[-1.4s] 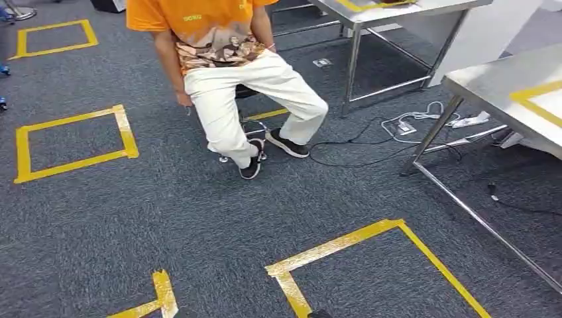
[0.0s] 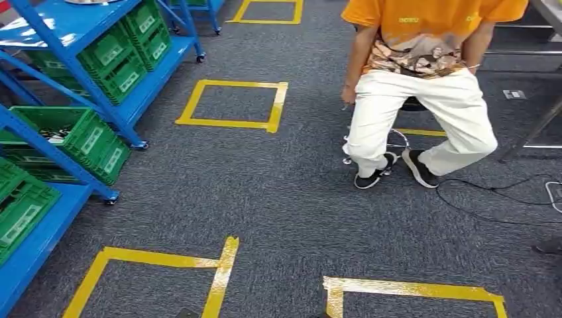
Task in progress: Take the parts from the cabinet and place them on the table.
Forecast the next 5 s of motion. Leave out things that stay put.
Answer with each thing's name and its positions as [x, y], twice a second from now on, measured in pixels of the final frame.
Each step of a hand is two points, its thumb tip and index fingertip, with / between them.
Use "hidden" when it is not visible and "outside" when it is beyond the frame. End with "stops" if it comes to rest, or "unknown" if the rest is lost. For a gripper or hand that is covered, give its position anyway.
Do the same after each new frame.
left hand: [352, 102]/[347, 106] [415, 118]/[407, 121] [452, 127]/[443, 130] outside outside outside outside outside outside outside outside

